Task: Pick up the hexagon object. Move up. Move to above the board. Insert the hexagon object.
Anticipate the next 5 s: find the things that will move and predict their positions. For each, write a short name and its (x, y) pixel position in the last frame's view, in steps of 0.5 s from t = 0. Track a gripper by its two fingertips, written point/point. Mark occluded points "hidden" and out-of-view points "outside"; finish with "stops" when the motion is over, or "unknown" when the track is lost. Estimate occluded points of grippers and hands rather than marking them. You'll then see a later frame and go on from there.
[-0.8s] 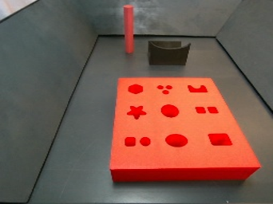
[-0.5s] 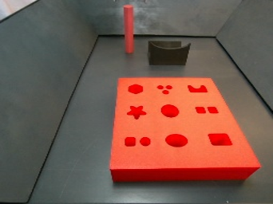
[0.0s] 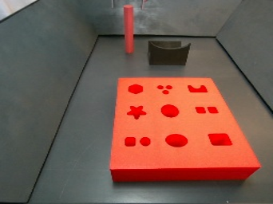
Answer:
red hexagonal peg: (129, 29) (127, 29) (127, 28) (127, 28) (127, 26) (128, 11) (127, 4) (125, 0) (124, 0) (126, 0) (129, 0)
gripper: (142, 10)/(116, 9) (140, 21)/(116, 20) (135, 20)/(124, 19) (134, 20)/(122, 19) (134, 17)/(123, 16) (135, 1)/(123, 0) outside outside outside outside outside

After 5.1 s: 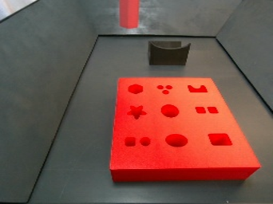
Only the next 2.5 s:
red hexagonal peg: (129, 0) (136, 17) (143, 33) (143, 45) (137, 54) (132, 63)
gripper: outside outside (167, 17)/(145, 16) (150, 40)/(130, 40) (150, 44)/(130, 44) (141, 54)/(122, 54)

